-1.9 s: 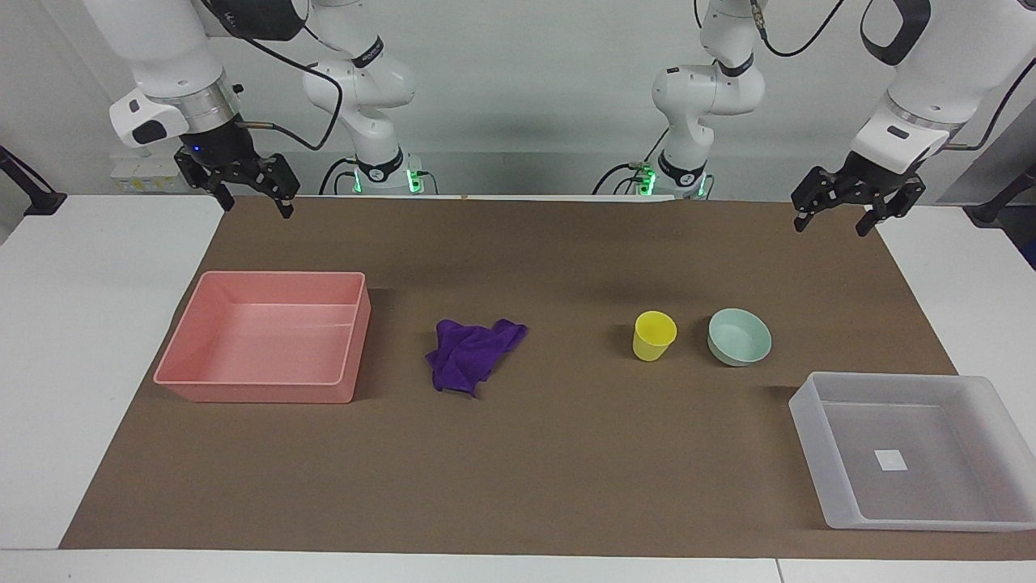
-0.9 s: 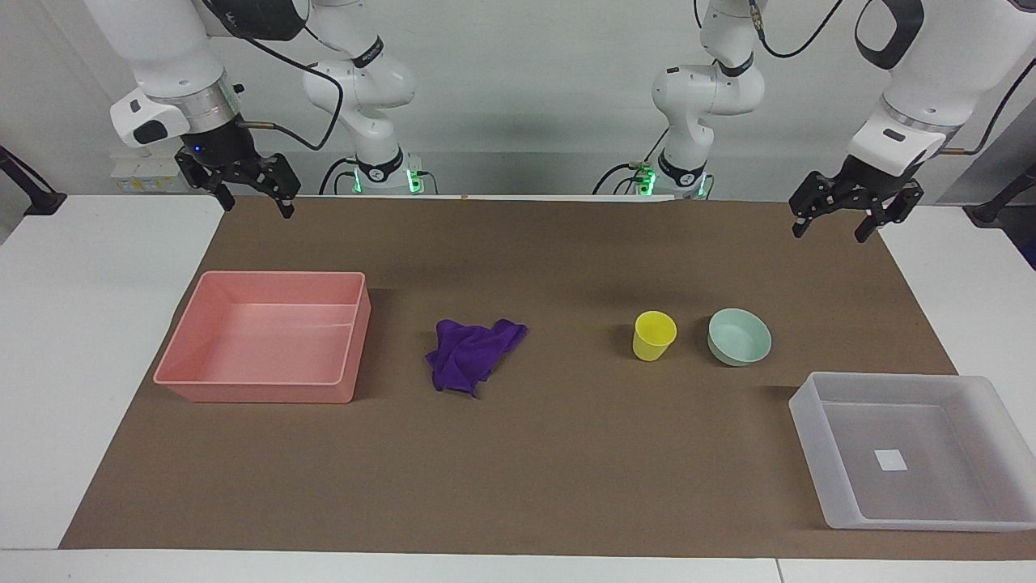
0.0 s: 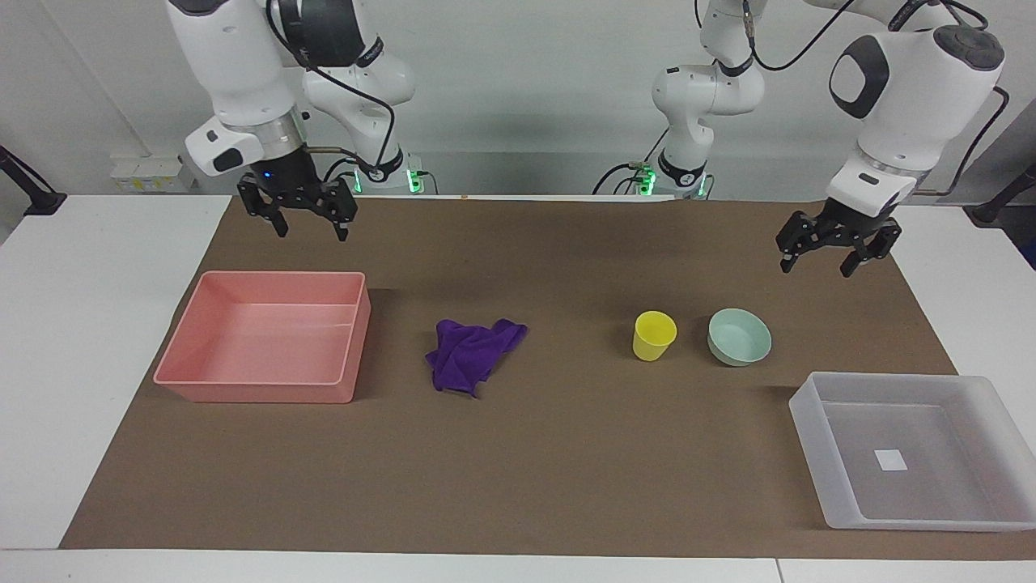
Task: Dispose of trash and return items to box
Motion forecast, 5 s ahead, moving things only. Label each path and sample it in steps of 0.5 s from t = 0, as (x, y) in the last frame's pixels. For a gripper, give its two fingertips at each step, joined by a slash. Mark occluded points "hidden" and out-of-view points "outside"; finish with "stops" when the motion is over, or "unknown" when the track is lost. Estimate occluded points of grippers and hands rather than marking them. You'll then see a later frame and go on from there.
purple cloth: (474, 355) (474, 355) (474, 355) (473, 355) (471, 358) (464, 353) (434, 330) (355, 314) (285, 327) (276, 344) (290, 348)
pale green bowl: (740, 337) (740, 337) (740, 337) (740, 337) (741, 337) (752, 337) (790, 338) (868, 373) (916, 434) (896, 457) (882, 452)
robot's left gripper: (777, 298)/(830, 301) (752, 324)/(799, 324) (752, 335)/(795, 332) (746, 343)/(787, 339) (755, 345)/(771, 344) (784, 338)/(786, 338) (851, 352)/(853, 352) (944, 407)/(946, 406) (955, 447)/(956, 447) (905, 447)/(906, 447) (908, 445)/(928, 432)
robot's right gripper: (349, 273)/(401, 275) (417, 330)/(464, 328) (434, 336)/(479, 333) (443, 344)/(478, 339) (460, 344)/(464, 344) (460, 321)/(465, 321) (393, 292)/(398, 293) (289, 284)/(294, 285) (257, 304)/(261, 304) (271, 324)/(275, 325) (274, 325)/(292, 328)

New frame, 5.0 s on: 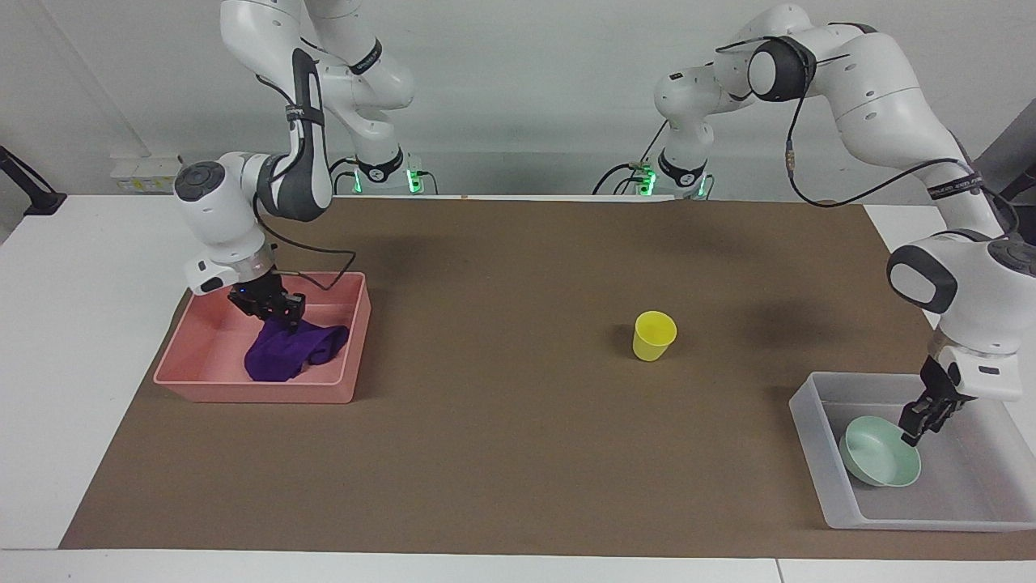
yellow cup: (654, 335) (654, 335) (654, 335) (654, 335) (654, 335) (654, 335) (742, 342) (822, 345) (884, 351) (921, 362) (932, 374)
robot's left gripper: (910, 445)/(931, 431) (865, 400)/(907, 385) (741, 353)/(789, 349) (659, 333)/(705, 337) (648, 333)/(691, 338) (667, 342)/(672, 343) (772, 345)/(773, 345) (876, 347)/(877, 347) (910, 351)/(912, 351) (944, 360)/(945, 360) (958, 411)/(959, 411)
robot's right gripper: (271, 325)/(293, 328) (266, 307)/(312, 312) (232, 248)/(284, 254) (196, 188)/(251, 197) (204, 187)/(259, 195) (209, 189)/(263, 196) (230, 190)/(285, 197) stops

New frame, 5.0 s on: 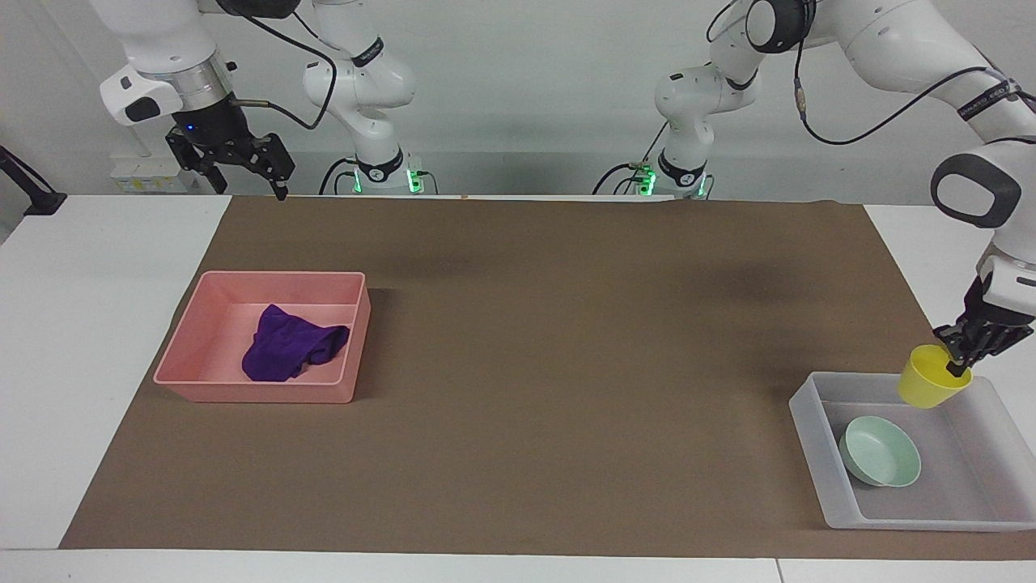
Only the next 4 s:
yellow cup: (932, 376) (934, 425) (922, 437) (898, 448) stops
robot's left gripper: (958, 416)/(959, 415) (948, 433)/(950, 433) (926, 445)/(928, 445) (915, 446)/(922, 445) (899, 422)/(944, 416) (839, 340)/(896, 348) (797, 276)/(855, 288) (783, 264)/(840, 278) (780, 242)/(835, 253)

